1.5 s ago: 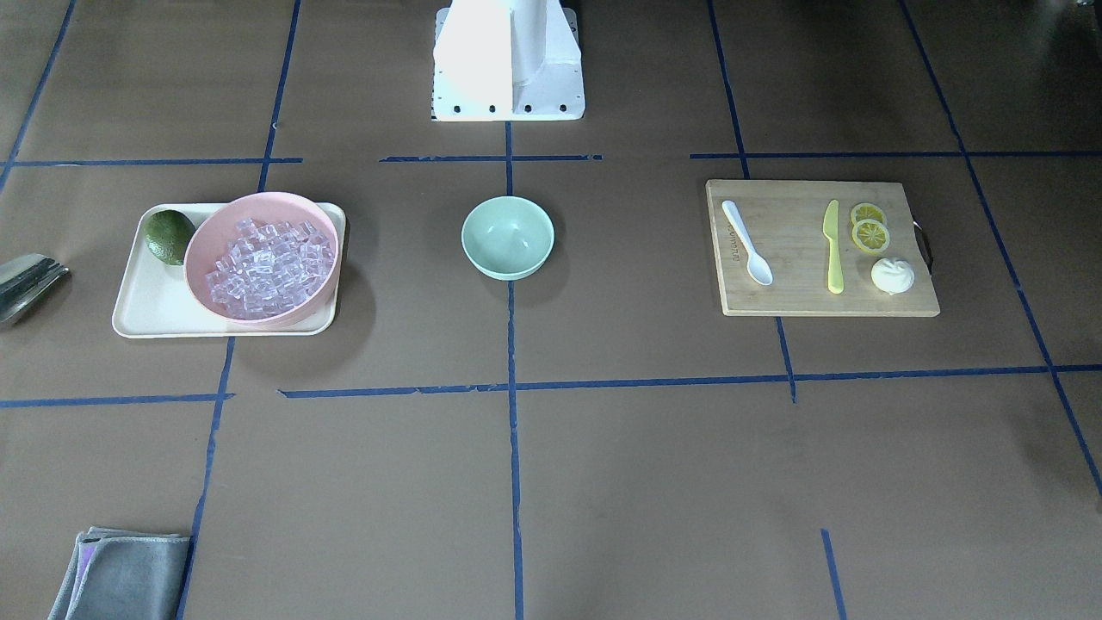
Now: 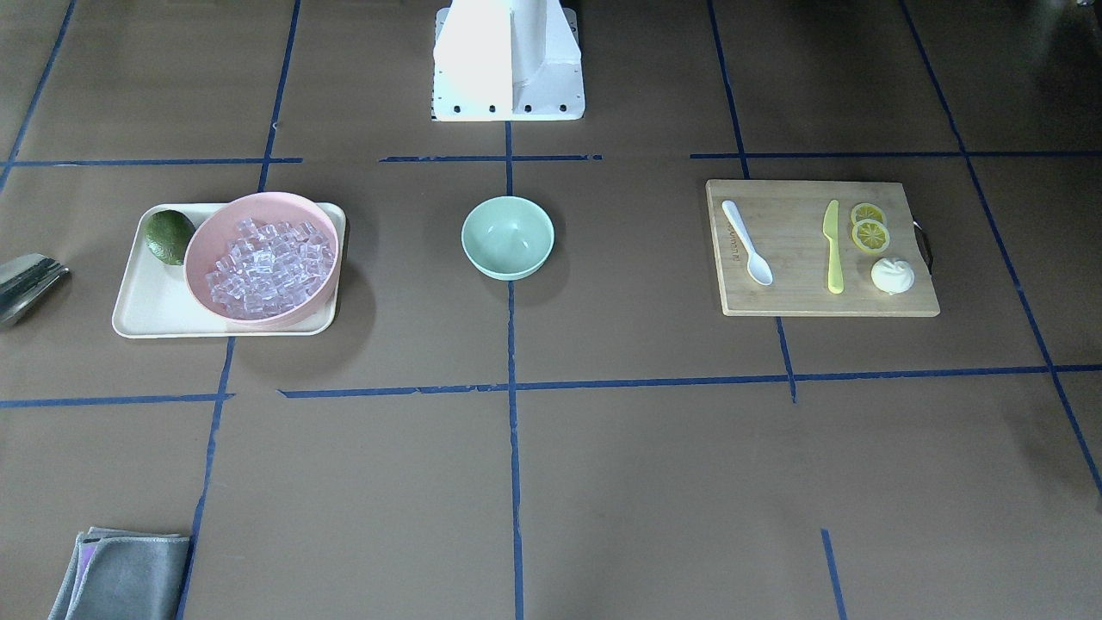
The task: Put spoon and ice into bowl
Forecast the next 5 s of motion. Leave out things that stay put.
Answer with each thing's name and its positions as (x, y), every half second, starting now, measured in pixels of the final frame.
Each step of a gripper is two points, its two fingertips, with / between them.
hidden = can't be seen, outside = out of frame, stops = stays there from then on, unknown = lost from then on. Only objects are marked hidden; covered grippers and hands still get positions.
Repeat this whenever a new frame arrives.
white plastic spoon: (749, 246) (749, 246) (749, 246) (749, 246) (749, 246) (749, 246) (749, 246) (749, 246) (730, 246) (703, 245) (676, 245)
robot's left gripper: outside (1067, 218)/(1001, 204) (961, 226)/(904, 221) (855, 231)/(801, 232) (796, 227)/(744, 230) (772, 222)/(720, 226) (764, 224)/(719, 227) (749, 229)/(732, 230) (747, 229)/(735, 230) (738, 227)/(726, 227) (701, 232)/(689, 228)

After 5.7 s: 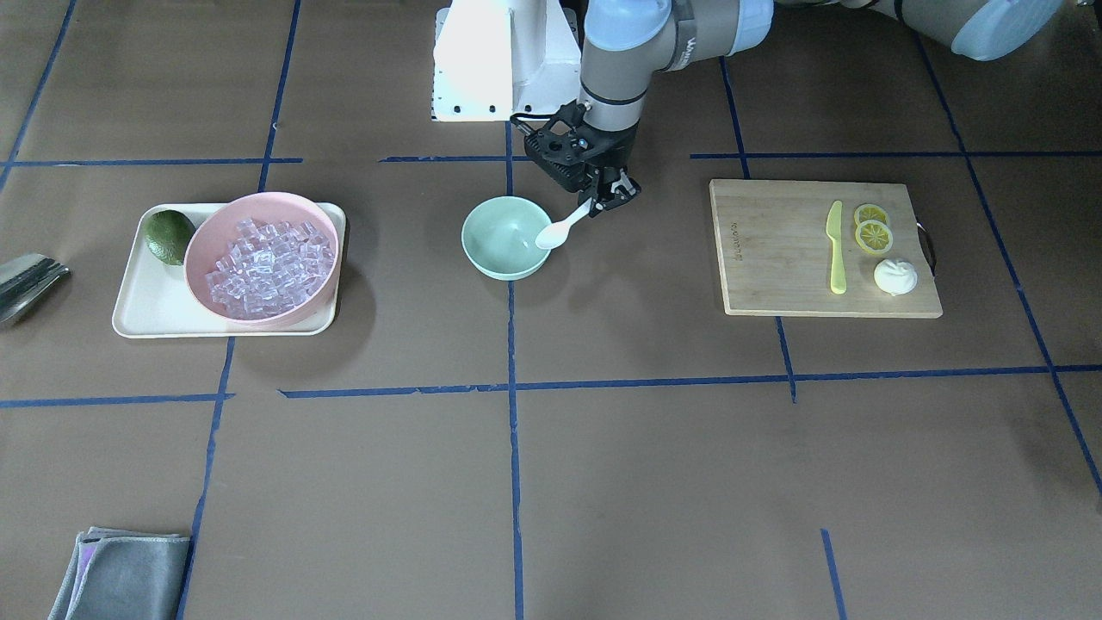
white plastic spoon: (565, 226) (549, 228) (533, 231) (520, 232) stops
robot's left gripper: (595, 213)/(585, 206) (553, 213)/(545, 205) (557, 222)/(527, 192) (606, 243)/(562, 206) (773, 275)/(712, 247) (982, 262)/(910, 248) outside/(1045, 201) outside/(1083, 149) stops
robot's right gripper: outside outside outside outside outside outside outside outside (25, 231)/outside (185, 251)/(112, 260) (274, 259)/(205, 264)

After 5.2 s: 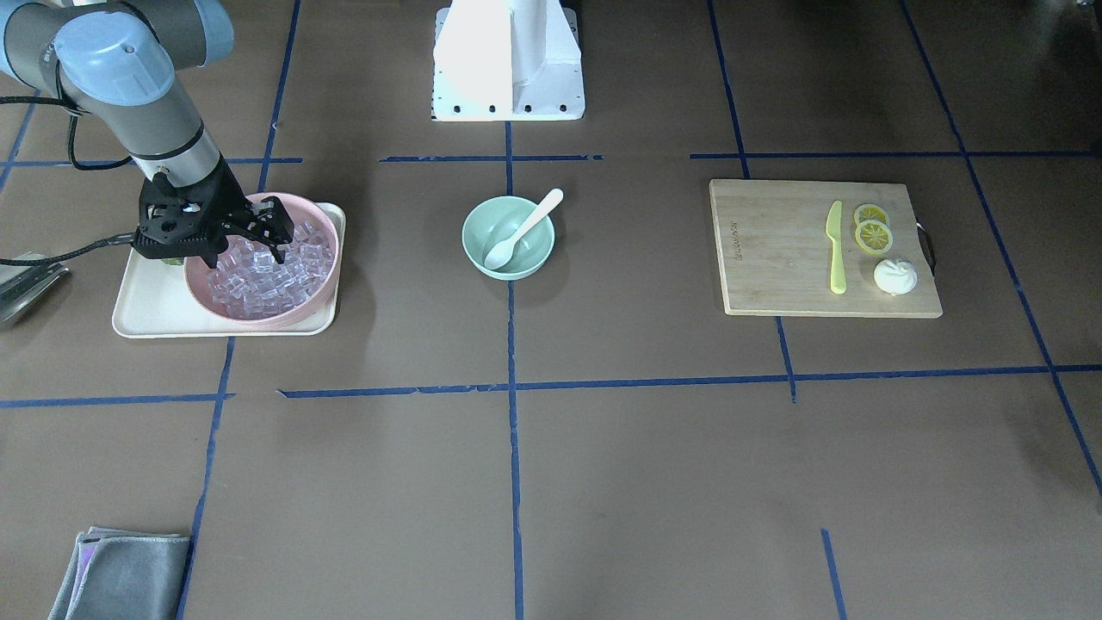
clear ice cube: (263, 260) (263, 260) (263, 260) (278, 258) (351, 245) (444, 243) (495, 249) stops
robot's right gripper: (279, 260)/(215, 266) (288, 259)/(234, 264) (281, 261)/(247, 264) (280, 259)/(262, 262) (337, 250)/(319, 251) (454, 241)/(437, 240) (520, 253)/(505, 248) (510, 254)/(495, 247) (513, 252)/(482, 238) (531, 235)/(476, 214) (477, 263)/(412, 245)

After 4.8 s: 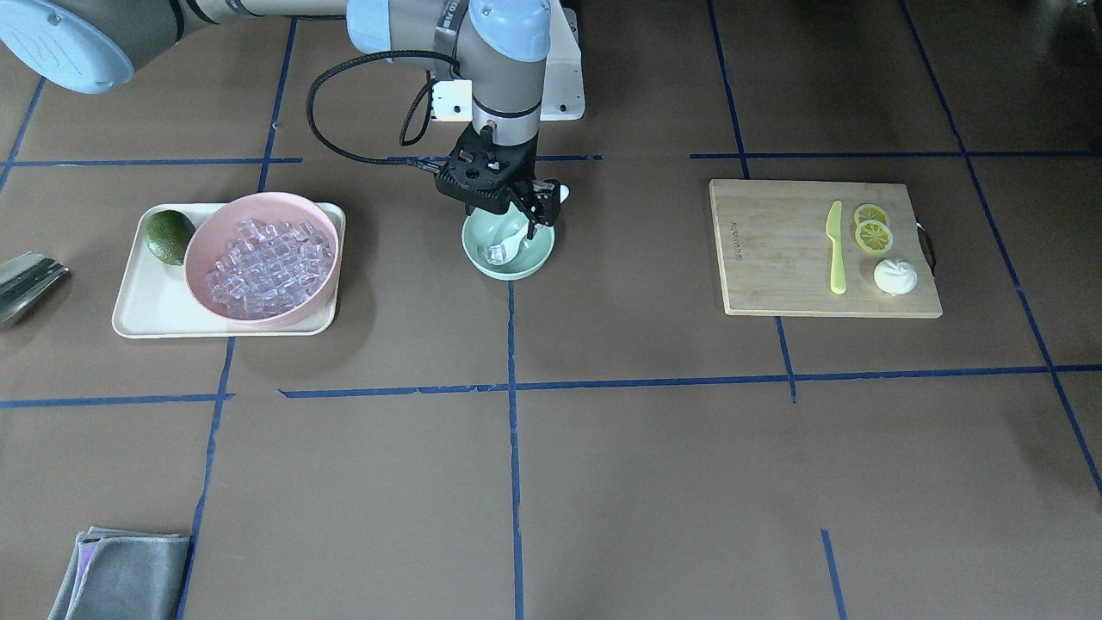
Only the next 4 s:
robot's right gripper: (518, 239)/(458, 219) (401, 293)/(330, 279) (228, 290)/(146, 288) (45, 249)/outside outside outside stops

